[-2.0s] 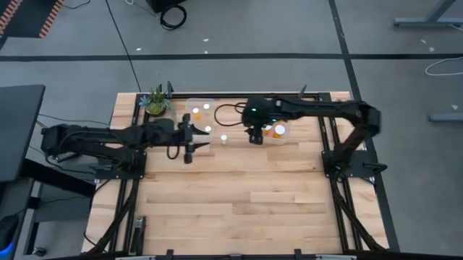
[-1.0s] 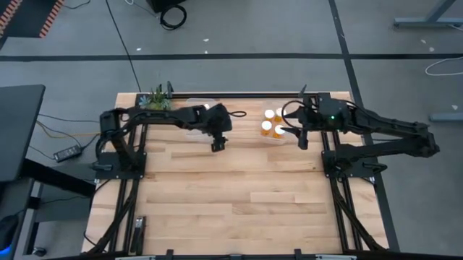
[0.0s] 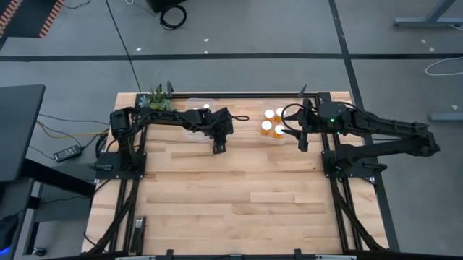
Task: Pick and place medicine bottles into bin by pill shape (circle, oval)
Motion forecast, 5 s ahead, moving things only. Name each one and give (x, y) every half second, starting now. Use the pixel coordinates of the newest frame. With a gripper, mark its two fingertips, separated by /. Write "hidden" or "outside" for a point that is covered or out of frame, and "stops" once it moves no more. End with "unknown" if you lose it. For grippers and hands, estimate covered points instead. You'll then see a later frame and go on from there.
robot's left gripper: (226, 135)/(227, 141) (226, 130)/(227, 135) (217, 116)/(218, 121) (208, 106)/(211, 111) (208, 112)/(211, 116) (208, 113)/(211, 118) (209, 108)/(213, 115) (225, 122)/(226, 129) (217, 130)/(217, 136) (199, 129)/(200, 135) (180, 135)/(181, 140)
robot's right gripper: (281, 131)/(283, 120) (281, 131)/(283, 120) (281, 131)/(283, 121) (281, 132)/(282, 121) (281, 132)/(282, 121) (281, 132)/(282, 121) (283, 132)/(283, 121) (292, 135)/(293, 125) stops

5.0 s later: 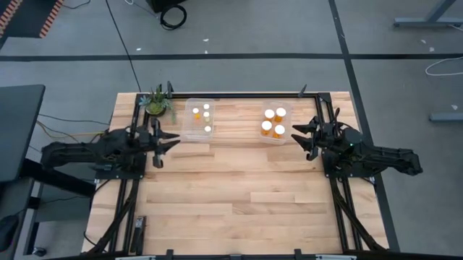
robot's left gripper: (180, 135)/(181, 140) (176, 150)/(176, 152) (176, 158)/(176, 160) stops

